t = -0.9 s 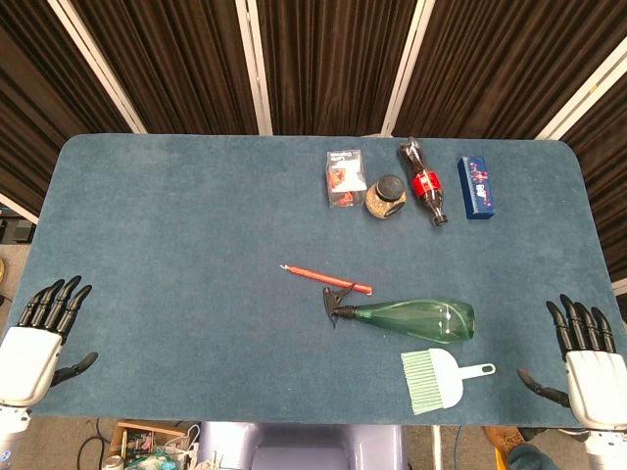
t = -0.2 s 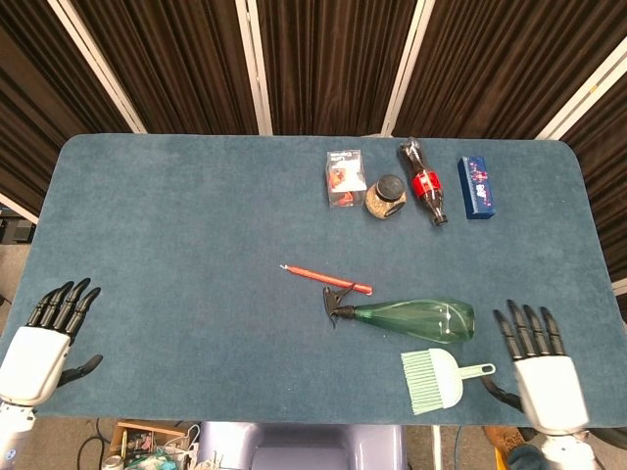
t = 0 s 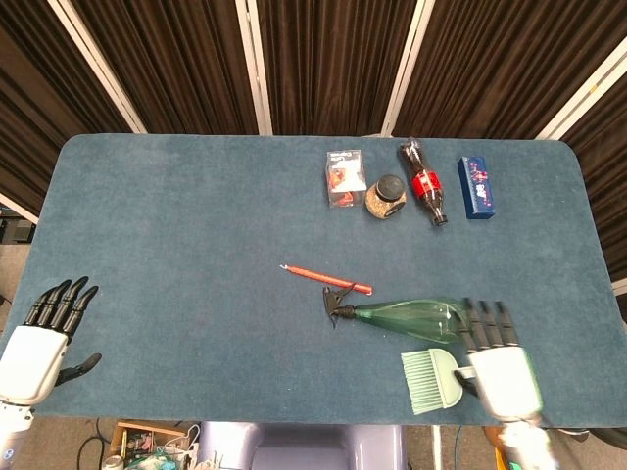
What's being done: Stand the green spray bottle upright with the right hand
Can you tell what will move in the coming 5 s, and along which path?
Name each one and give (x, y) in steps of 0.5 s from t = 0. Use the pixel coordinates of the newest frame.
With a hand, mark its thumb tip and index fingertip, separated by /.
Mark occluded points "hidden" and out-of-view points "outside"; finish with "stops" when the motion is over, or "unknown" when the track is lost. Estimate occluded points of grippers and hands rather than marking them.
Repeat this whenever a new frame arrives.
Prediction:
green spray bottle: (409, 317) (409, 317) (409, 317) (414, 315) (413, 301) (409, 285) (408, 269) (415, 273) (402, 299) (386, 310) (386, 306)
left robot hand: (100, 355)/(97, 288) (100, 352)/(99, 285) (96, 349)/(92, 280) (98, 345)/(95, 275) (99, 345)/(95, 275) (99, 348)/(96, 278) (100, 349)/(98, 280) (102, 350)/(100, 282) stops
right robot hand: (456, 372)/(455, 313) (391, 331)/(386, 309) (384, 324)/(374, 298) (393, 321)/(387, 295) (395, 311)/(389, 282) (394, 303)/(395, 266) (393, 290)/(409, 248) (403, 294)/(429, 250) (393, 317)/(413, 278) (376, 329)/(393, 290) (378, 323)/(399, 285)

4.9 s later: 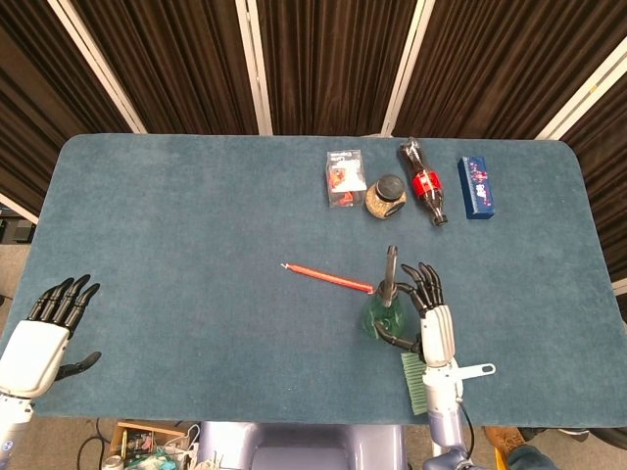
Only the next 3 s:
green spray bottle: (384, 306) (392, 305) (390, 306) (397, 303) stops
right robot hand: (376, 323)/(397, 285) (385, 324)/(406, 286) (382, 328)/(405, 281) (399, 320)/(419, 275) (451, 334)/(474, 282) (503, 347)/(529, 289) (534, 355)/(562, 293)

